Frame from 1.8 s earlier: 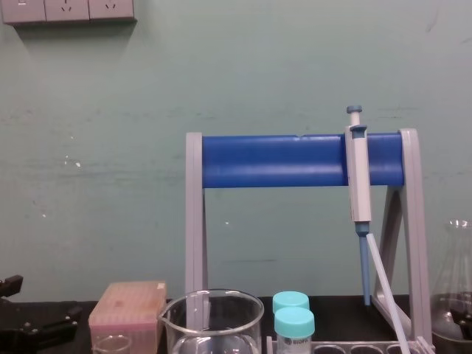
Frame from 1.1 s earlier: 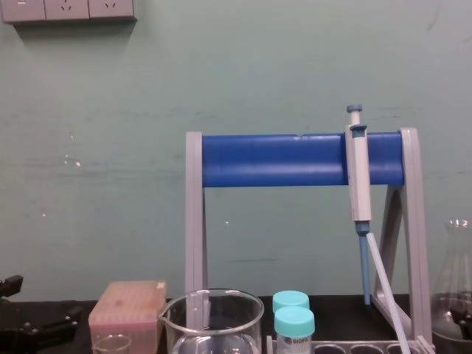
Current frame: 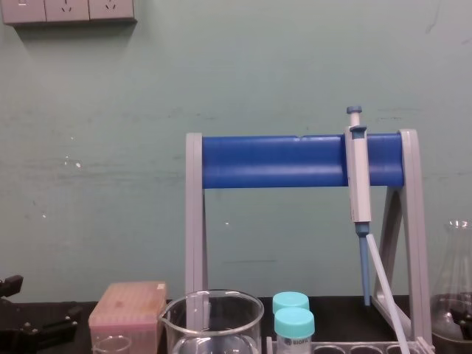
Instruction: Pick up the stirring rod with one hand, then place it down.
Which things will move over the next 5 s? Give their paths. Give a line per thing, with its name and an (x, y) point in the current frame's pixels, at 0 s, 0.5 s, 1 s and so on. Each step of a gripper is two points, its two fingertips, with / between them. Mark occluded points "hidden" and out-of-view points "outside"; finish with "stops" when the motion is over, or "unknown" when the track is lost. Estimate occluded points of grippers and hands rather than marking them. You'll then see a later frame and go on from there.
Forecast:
right gripper: (453, 316)/(471, 280) (453, 316)/(471, 280) (450, 281)/(471, 244) (413, 265)/(455, 226) (377, 262)/(429, 230) (359, 259)/(406, 245) (348, 271)/(390, 264) (347, 276)/(389, 269) (355, 275)/(384, 270) (363, 274)/(380, 271) (368, 273)/(377, 271)

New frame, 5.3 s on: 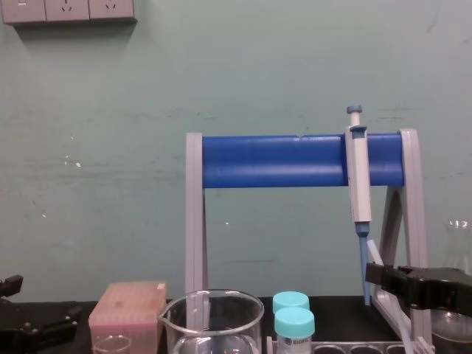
white stirring rod: (404, 336) (409, 300) (411, 259) (413, 217) (416, 209) stops
right gripper: (369, 273)/(378, 271) (374, 232)/(383, 231) (380, 185)/(390, 185) (386, 139)/(398, 139) (391, 129)/(404, 128) (391, 127)/(403, 126) stops

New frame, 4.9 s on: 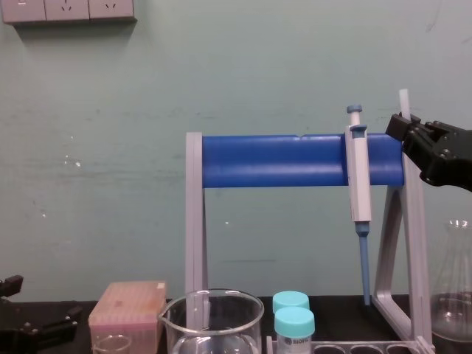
white stirring rod: (416, 206) (416, 206) (416, 206) (416, 206) (414, 204) (408, 197) (407, 214) (402, 243) (403, 254) (398, 282) (392, 310)
right gripper: (390, 125)/(403, 124) (390, 125)/(403, 124) (390, 125)/(403, 124) (390, 125)/(403, 124) (389, 123)/(402, 122) (383, 118)/(395, 117) (378, 136)/(390, 136) (372, 167)/(384, 166) (370, 181)/(383, 180) (365, 212)/(377, 210) (356, 242)/(367, 240)

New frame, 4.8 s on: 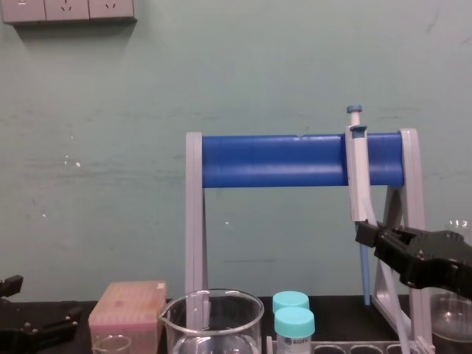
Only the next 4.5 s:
white stirring rod: (394, 302) (390, 322) (391, 322) (387, 328) stops
right gripper: (358, 232)/(369, 231) (353, 257)/(363, 254) (353, 257)/(364, 254) (348, 257)/(363, 251) (337, 261)/(369, 246) (336, 250)/(378, 233) (386, 232)/(436, 213) (424, 240)/(471, 219) (433, 265)/(471, 242) (438, 280)/(471, 256)

